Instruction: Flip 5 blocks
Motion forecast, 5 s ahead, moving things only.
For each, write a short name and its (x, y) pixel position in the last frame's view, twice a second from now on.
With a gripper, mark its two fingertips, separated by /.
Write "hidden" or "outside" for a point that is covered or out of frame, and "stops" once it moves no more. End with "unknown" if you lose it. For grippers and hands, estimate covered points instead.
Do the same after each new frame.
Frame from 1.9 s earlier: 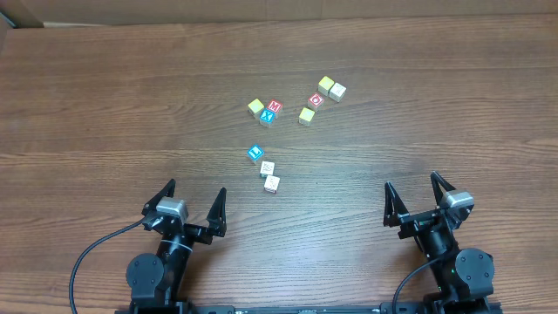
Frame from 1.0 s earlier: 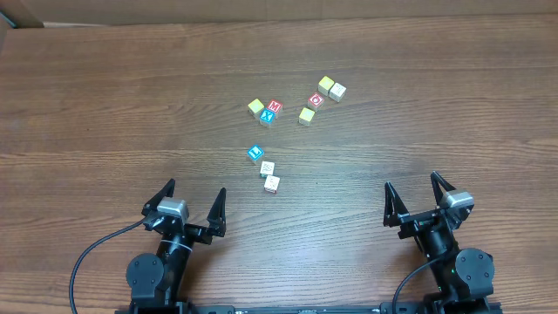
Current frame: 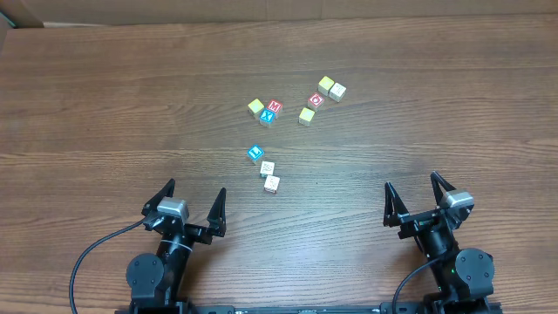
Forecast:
robot's left gripper: (175, 181)/(219, 190) (175, 181)/(219, 190) (175, 181)/(219, 190) (177, 191)/(220, 196) (185, 199)/(227, 200) (193, 205)/(232, 202) (195, 206)/(233, 201) (195, 200)/(233, 196) (194, 197)/(233, 194) (201, 186)/(240, 184) (207, 169)/(250, 168)
robot's right gripper: (389, 183)/(431, 174) (389, 183)/(431, 174) (389, 183)/(431, 174) (389, 183)/(431, 174) (389, 183)/(431, 174) (363, 205)/(399, 179) (363, 204)/(399, 181) (374, 194)/(410, 179) (378, 194)/(411, 191) (370, 176)/(404, 180) (360, 188)/(397, 200)

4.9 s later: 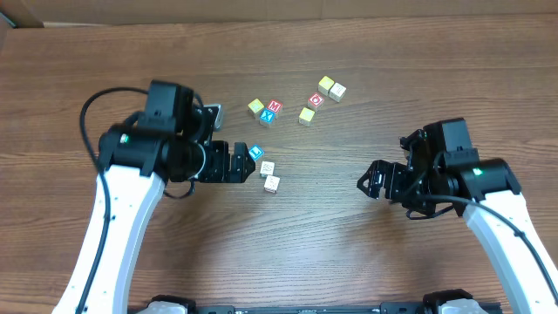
robot's left gripper: (207, 167)/(250, 167) (210, 176)/(252, 173) (213, 161)/(253, 167) (213, 159)/(253, 166) (218, 156)/(250, 162) (214, 158)/(253, 166) (219, 152)/(250, 159) (231, 149)/(257, 157) (251, 151)/(274, 162) (244, 142)/(268, 155) (245, 137)/(266, 149)
robot's right gripper: (360, 186)/(397, 197) (361, 193)/(398, 205) (361, 194)/(399, 205) (361, 196)/(399, 208) (362, 200)/(400, 213) (362, 200)/(400, 212) (362, 201)/(400, 213) (363, 208)/(401, 220) (341, 231)/(380, 234) (334, 233)/(374, 235) (334, 234)/(374, 239)

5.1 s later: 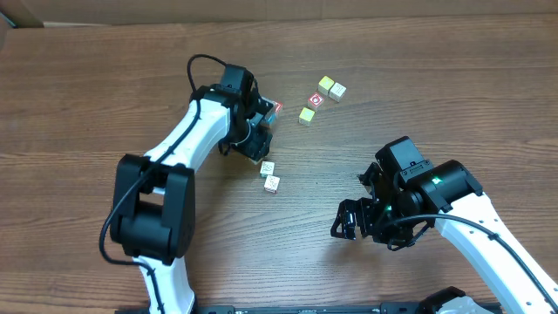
blue letter L block: hidden hidden hidden (247, 159) hidden hidden hidden hidden hidden hidden (282, 215)
robot's left gripper: (245, 141)/(266, 152) (248, 152)/(261, 159) (252, 155)/(255, 156) (239, 151)/(243, 151) (245, 190)/(250, 190) (281, 222)/(285, 222) (280, 220)/(285, 220) (281, 217)/(289, 217) (278, 215)/(297, 215) (274, 210)/(295, 211) (241, 183)/(266, 185)

